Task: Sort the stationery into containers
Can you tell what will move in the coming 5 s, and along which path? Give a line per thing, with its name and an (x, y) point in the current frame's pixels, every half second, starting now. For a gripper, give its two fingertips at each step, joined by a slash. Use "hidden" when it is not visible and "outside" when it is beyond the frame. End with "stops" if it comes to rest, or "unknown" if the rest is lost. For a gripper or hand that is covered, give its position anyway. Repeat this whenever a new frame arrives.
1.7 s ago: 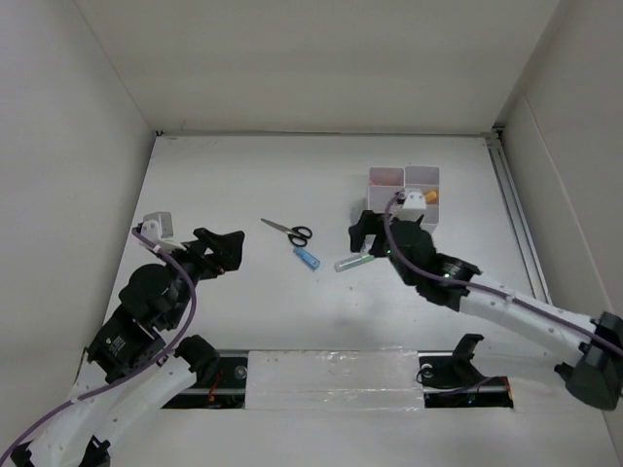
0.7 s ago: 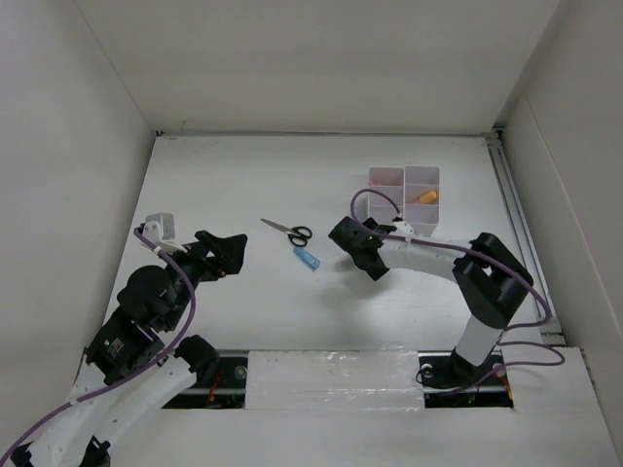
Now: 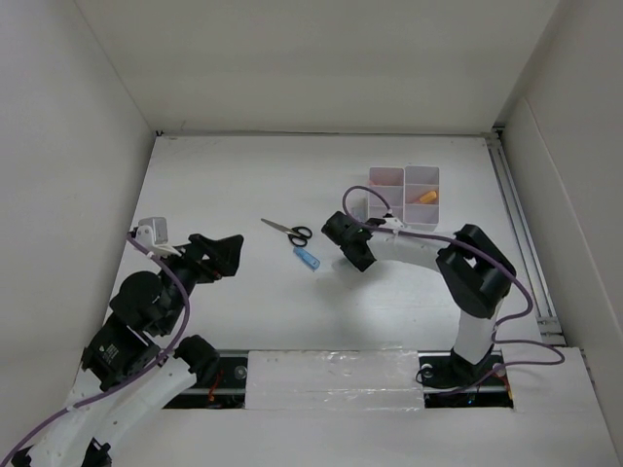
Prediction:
green highlighter: (351, 261) (351, 261) (344, 268) (348, 261) (398, 191) (416, 169) (423, 167) (419, 170) (418, 171) (416, 172) hidden
clear bottle with blue cap: (356, 219) (356, 219) (344, 217) (330, 215) (319, 209) stops
robot's right gripper: (353, 252)/(362, 261) (353, 255)/(361, 264) (346, 254)/(349, 256) (340, 270)/(346, 272) (406, 191)/(411, 193) (409, 174)/(415, 173) (419, 172)/(424, 171) (415, 175)/(419, 173) stops

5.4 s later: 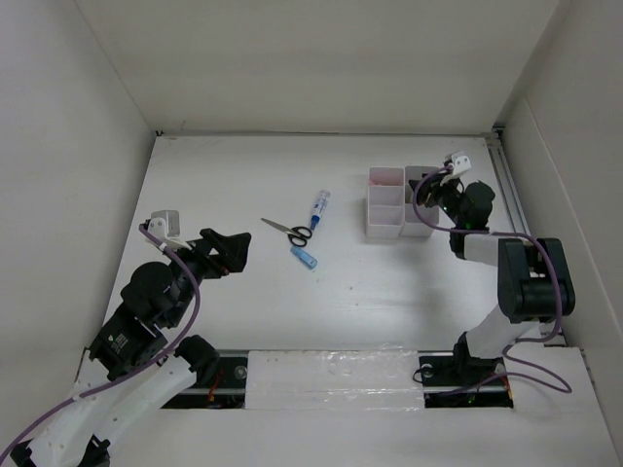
robot's left gripper: (214, 237)/(248, 233) (215, 236)/(249, 233) (252, 212)/(288, 203) (287, 200)/(322, 195) (258, 202)/(291, 184) (194, 222)/(226, 197) (180, 236)/(217, 216) (186, 237)/(224, 223) (194, 237)/(232, 224) stops
robot's right gripper: (410, 179)/(422, 174) (411, 176)/(436, 166) (421, 188)/(456, 183) (412, 211)/(446, 202) (375, 220)/(402, 204) (329, 176)/(346, 145) (335, 190)/(333, 158) (328, 216)/(319, 188) (325, 217)/(315, 192) (323, 212)/(317, 197) (323, 211)/(320, 203)

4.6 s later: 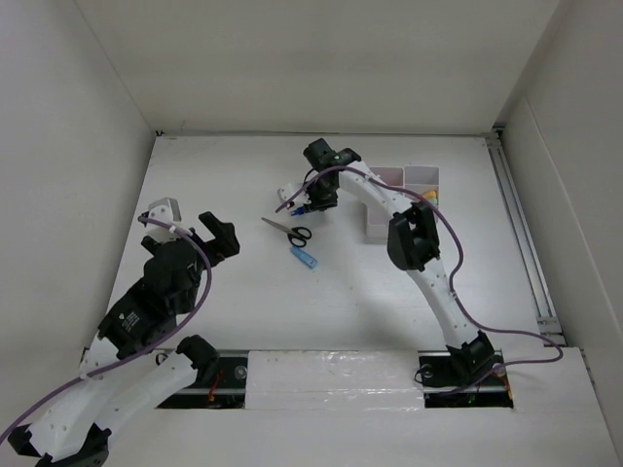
clear bottle with blue cap: (311, 207) (311, 208) (302, 190) (346, 154) (413, 168) (422, 191) (400, 197) (400, 187) (399, 173) (392, 180) (388, 180)
robot's right gripper: (322, 210)/(319, 203) (324, 214)/(320, 205) (309, 206)/(306, 196) (342, 164)/(348, 154) (413, 179)/(425, 174) (412, 204)/(422, 200) (391, 208)/(399, 203) (390, 200)/(397, 194) (394, 178)/(403, 173) (383, 194)/(391, 190) (381, 193)/(388, 189)

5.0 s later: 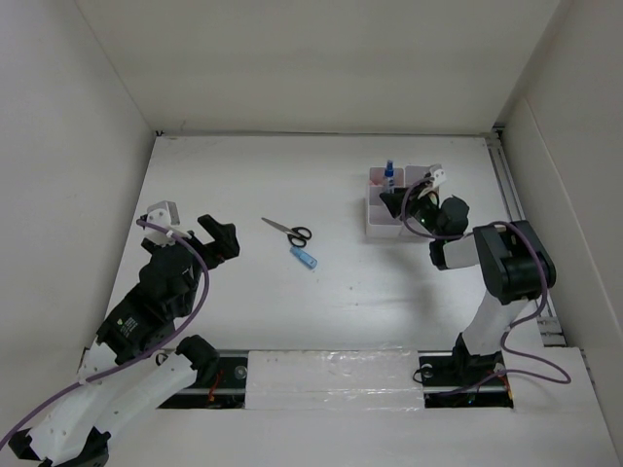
clear bottle with blue cap: (388, 180) (389, 179) (389, 179) (387, 180) (382, 190) (378, 198) hidden hidden (378, 198) stops
robot's left gripper: (195, 237)/(232, 225) (196, 236)/(233, 224) (197, 237)/(234, 225) (196, 236)/(234, 225) (197, 237)/(234, 226) (196, 237)/(233, 226) (193, 238)/(230, 224) (186, 244)/(223, 227) stops
robot's right gripper: (381, 193)/(388, 189) (380, 192)/(388, 188) (381, 191)/(388, 188) (379, 192)/(387, 188) (373, 199)/(388, 191) (373, 202)/(396, 188) (342, 165)/(376, 143) (306, 214)/(331, 192) (299, 267)/(315, 247) (299, 271)/(312, 254) (301, 266)/(306, 260)

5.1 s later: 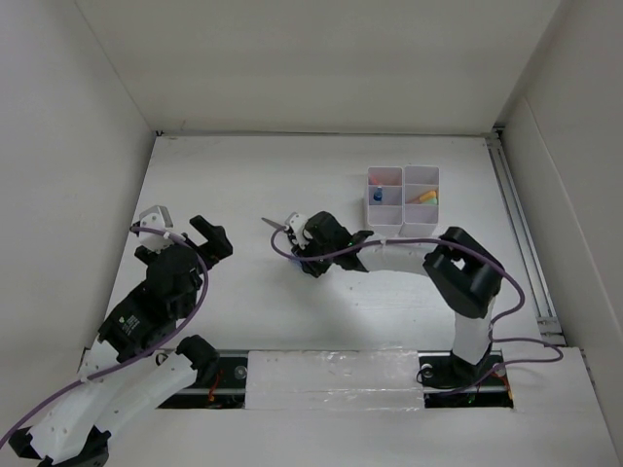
blue highlighter: (303, 262) (369, 196) (415, 191) (416, 200) stops
robot's right gripper: (304, 269)/(309, 262) (367, 206)/(375, 201) (412, 202)/(420, 200) (413, 211)/(421, 209) stops

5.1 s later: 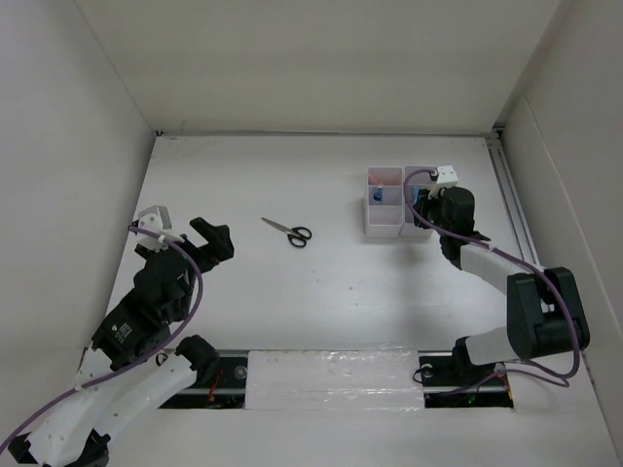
blue highlighter: (416, 197) hidden hidden hidden hidden (422, 213) stops
robot's left gripper: (189, 240)/(226, 226) (188, 240)/(225, 226) (188, 240)/(225, 226) (185, 241)/(221, 225) (172, 249)/(205, 228) stops
robot's right gripper: (414, 207)/(422, 206) (414, 210)/(424, 209) (412, 210)/(427, 208) (358, 210)/(373, 199) (300, 238)/(305, 231) (290, 238)/(295, 231) (294, 240)/(300, 231) (295, 247)/(301, 238) (292, 251)/(298, 242) (298, 248)/(305, 239) (302, 237)/(308, 228)

